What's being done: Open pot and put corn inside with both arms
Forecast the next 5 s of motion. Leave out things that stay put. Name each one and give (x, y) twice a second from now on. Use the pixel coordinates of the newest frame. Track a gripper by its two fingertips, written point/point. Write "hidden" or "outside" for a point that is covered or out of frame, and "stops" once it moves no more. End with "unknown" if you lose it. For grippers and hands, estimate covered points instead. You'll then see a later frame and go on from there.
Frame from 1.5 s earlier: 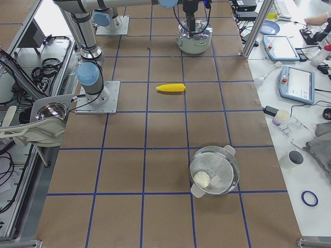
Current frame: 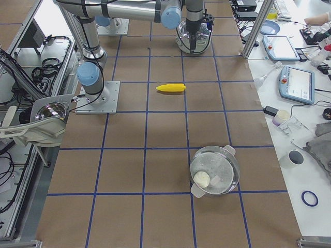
yellow corn cob: (171, 88) (171, 88) (171, 88) (172, 87) (181, 74) (190, 62) (197, 48) (199, 27) (198, 26) (198, 24) (197, 28)
glass pot lid: (195, 28) (195, 28) (195, 28) (195, 28) hidden hidden hidden (183, 19) stops
left gripper: (192, 53)/(192, 49) (187, 67)/(187, 62) (181, 80)/(181, 75) (177, 91)/(177, 86) (187, 78)/(187, 73) (196, 65)/(196, 60) (204, 50)/(204, 46) (205, 29)/(205, 25) stops
right gripper: (197, 21)/(197, 18) (197, 23)/(197, 19) (197, 24)/(197, 21) (197, 25)/(197, 22) (194, 21)/(194, 18) (190, 17)/(190, 14) (187, 13)/(187, 11) (183, 16)/(183, 13) stops

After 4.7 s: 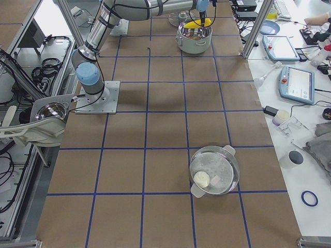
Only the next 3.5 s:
yellow corn cob: (198, 24) (196, 31) (195, 36) stops
left gripper: (203, 26)/(202, 22) (205, 28)/(204, 24) (203, 30)/(203, 26) (194, 35)/(193, 31) (184, 39)/(184, 35) (181, 38)/(181, 34) stops

